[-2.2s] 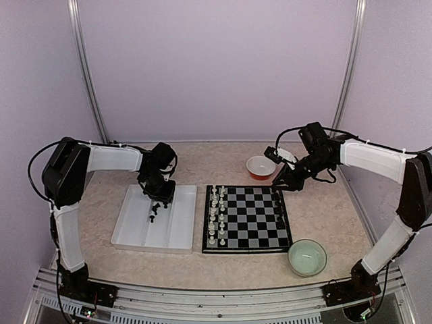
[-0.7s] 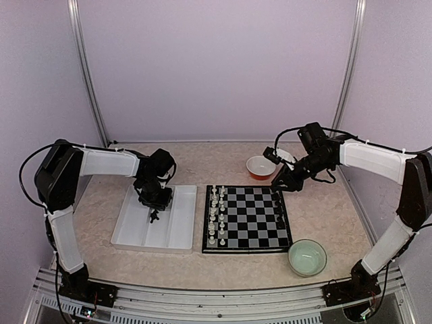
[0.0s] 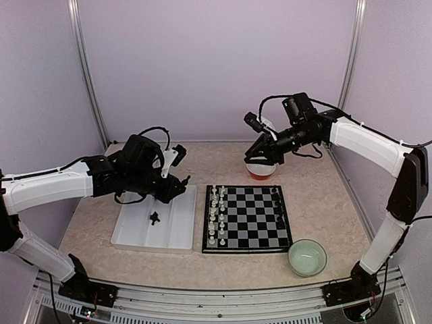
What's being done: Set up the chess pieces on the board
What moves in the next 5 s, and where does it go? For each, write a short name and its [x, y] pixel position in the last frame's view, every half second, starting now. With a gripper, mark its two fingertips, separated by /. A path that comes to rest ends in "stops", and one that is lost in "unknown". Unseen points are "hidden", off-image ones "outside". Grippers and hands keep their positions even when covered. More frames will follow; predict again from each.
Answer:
black chess rook: [186, 180] [208, 183] [214, 184] [224, 184] [257, 182] [273, 189] [269, 187] [265, 184] [264, 175] [247, 200] hidden
robot's left gripper: [182, 188]/[184, 189] [207, 190]/[209, 191] [211, 191]/[213, 193] [212, 193]/[214, 194] [211, 194]/[213, 195] [212, 198]/[213, 199] [212, 199]/[214, 200] [213, 201]/[214, 202] [218, 204]/[220, 205] [225, 211]/[226, 212] [229, 216]/[230, 216]
robot's right gripper: [246, 161]/[247, 156] [220, 181]/[220, 177] [218, 181]/[218, 179] [219, 181]/[219, 181] [263, 185]/[263, 184] [268, 189]/[269, 188] [267, 189]/[267, 188] [264, 184]/[266, 180] [263, 175]/[264, 170] [245, 202]/[240, 191] [237, 219]/[231, 207]

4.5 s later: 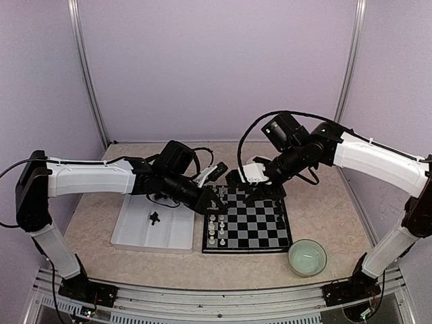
black chess rook: [246, 201] hidden hidden [243, 181] [248, 168] [249, 171] [256, 171] hidden hidden hidden hidden
robot's left gripper: [225, 211]/[226, 212] [229, 216]/[230, 216] [231, 221]/[232, 221] [220, 192]/[225, 195] [233, 165]/[241, 168] [246, 167]/[250, 169] [252, 169]/[254, 170] [287, 207]/[288, 209] [283, 235]/[284, 237] [284, 238]/[285, 240] [283, 240]/[286, 244]
robot's right gripper: [245, 202]/[240, 191] [237, 219]/[231, 207] [234, 219]/[232, 214] [245, 188]/[245, 184] [250, 175]/[249, 172] [250, 176]/[249, 174] [265, 183]/[263, 175] [310, 185]/[314, 180] stops

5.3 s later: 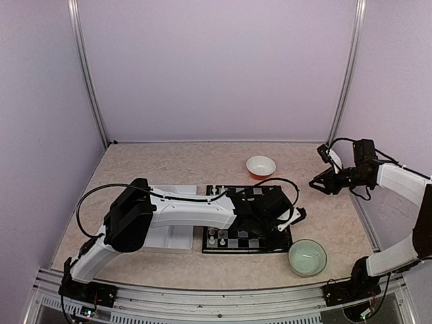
black chess pawn: hidden [154, 220] [154, 220] [154, 220] hidden hidden hidden [175, 209] [187, 208] [203, 207] [210, 206]
robot's left gripper: [281, 238]/[286, 246] [250, 220]/[257, 231] [173, 192]/[181, 195] [163, 201]/[172, 203] [152, 218]/[160, 220] [153, 221]/[158, 222] [156, 219]/[159, 220] [165, 209]/[168, 209] [189, 205]/[191, 205] [204, 206]/[205, 205] [209, 205]/[210, 204]
robot's right gripper: [310, 184]/[315, 180] [310, 184]/[314, 179] [309, 183]/[314, 179] [309, 184]/[313, 180] [307, 186]/[310, 182] [307, 186]/[310, 182] [305, 182]/[308, 178] [265, 172]/[265, 165] [227, 198]/[224, 186] [211, 209]/[206, 195] [209, 209]/[206, 199]

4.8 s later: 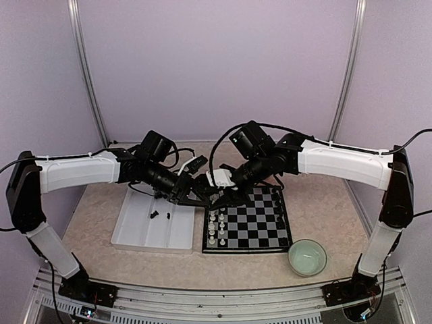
black chess pawn: [209, 206] [213, 208] [220, 213] [231, 204] [241, 196] [244, 196] [244, 196] [245, 196] hidden hidden hidden
robot's left gripper: [208, 204]/[209, 203] [210, 206]/[211, 205] [220, 214]/[221, 212] [225, 206]/[228, 202] [217, 183]/[224, 182] [239, 177]/[249, 184] [239, 189]/[246, 195] [244, 193]/[245, 194] [256, 183]/[257, 184] [263, 196]/[264, 197] [262, 193]/[263, 194]
robot's right gripper: [210, 210]/[205, 197] [212, 213]/[208, 201] [222, 218]/[219, 210] [228, 205]/[228, 203] [247, 198]/[247, 198] [247, 199]/[247, 198] [247, 198]/[247, 198] [247, 198]/[247, 198] [284, 177]/[284, 175] [310, 186]/[314, 182] [310, 183]/[315, 178]

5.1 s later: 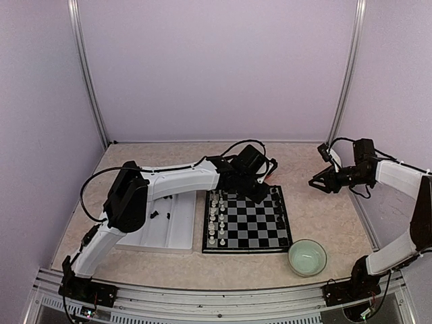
robot's left gripper: [264, 195]/[265, 195] [266, 199]/[266, 200] [265, 198]/[265, 198] [265, 196]/[266, 196] [264, 196]/[268, 197] [261, 198]/[266, 200] [263, 199]/[263, 200] [264, 199]/[265, 200] [236, 169]/[243, 173] [159, 203]/[167, 208] [156, 209]/[164, 214]

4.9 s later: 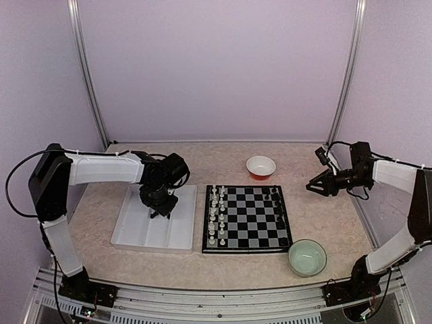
black chess piece: [154, 215] [154, 215] [154, 215] [156, 217] [154, 221] [150, 227] hidden hidden hidden hidden hidden
robot's left gripper: [158, 207]/[166, 212] [155, 211]/[162, 216] [156, 212]/[160, 214] [159, 214]/[162, 215] [166, 195]/[168, 195] [156, 207]/[163, 207] [147, 228]/[158, 228] [150, 227]/[160, 226] [151, 215]/[158, 214] [153, 200]/[154, 200] [151, 195]/[155, 195]
robot's right gripper: [307, 187]/[311, 183] [308, 187]/[311, 182] [307, 187]/[311, 183] [306, 188]/[310, 183] [258, 179]/[258, 167] [223, 205]/[221, 192] [220, 208]/[218, 196] [219, 209]/[218, 197] [219, 211]/[217, 199] stops

